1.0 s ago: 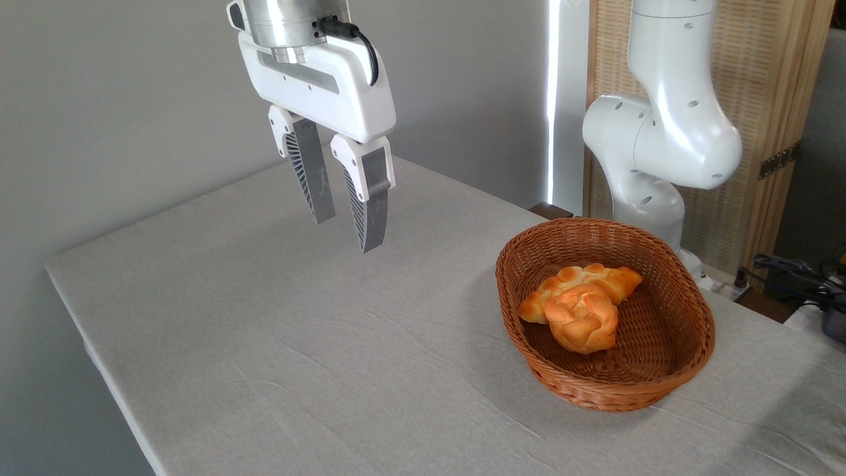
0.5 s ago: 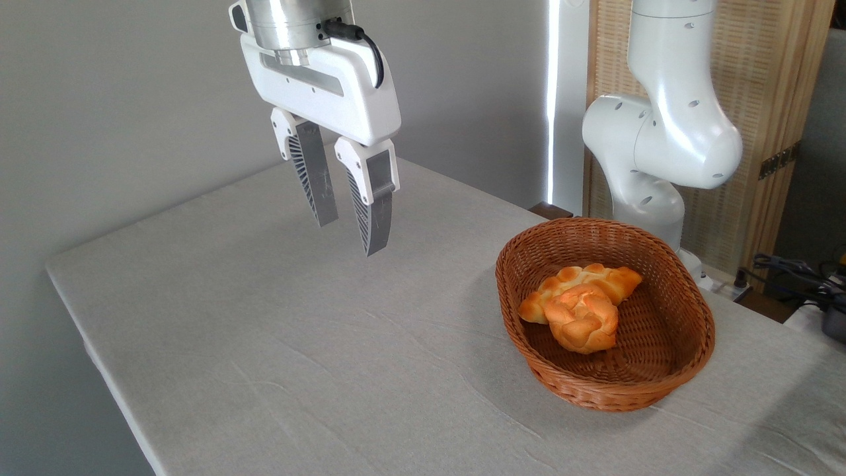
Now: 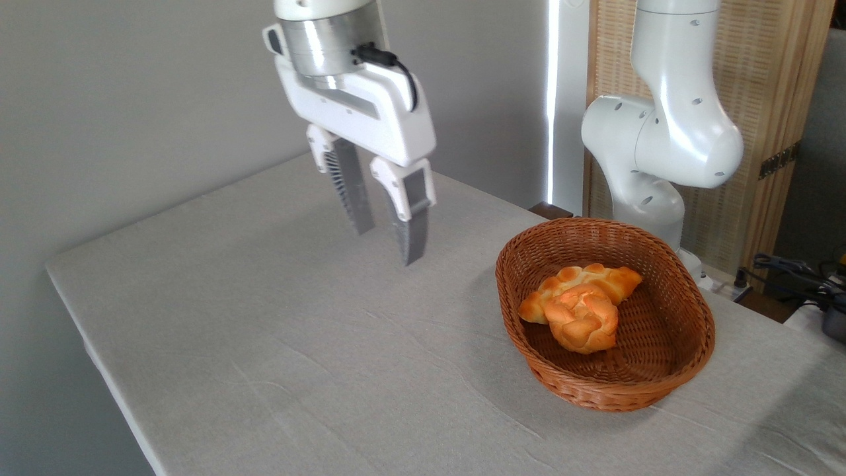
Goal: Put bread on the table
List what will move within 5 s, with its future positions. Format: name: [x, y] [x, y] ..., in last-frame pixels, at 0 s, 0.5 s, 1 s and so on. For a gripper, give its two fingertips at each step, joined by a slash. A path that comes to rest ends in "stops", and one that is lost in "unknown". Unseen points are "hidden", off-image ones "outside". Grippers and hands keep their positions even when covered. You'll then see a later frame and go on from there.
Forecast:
round braided bread roll: [582, 319] [582, 319] [581, 319] [580, 320] [579, 320] [555, 315] [533, 291] [420, 270] [354, 294] [301, 313] [299, 311]
white gripper with gray fingers: [366, 231]/[414, 262] [496, 260]/[538, 297] [523, 274]/[561, 308] [551, 288]/[585, 319] [579, 301]/[608, 329] [559, 292]/[580, 316] [545, 274]/[551, 288] [427, 254]/[436, 267] [364, 279]/[372, 293] [314, 293]/[323, 308] [316, 263]/[340, 284]

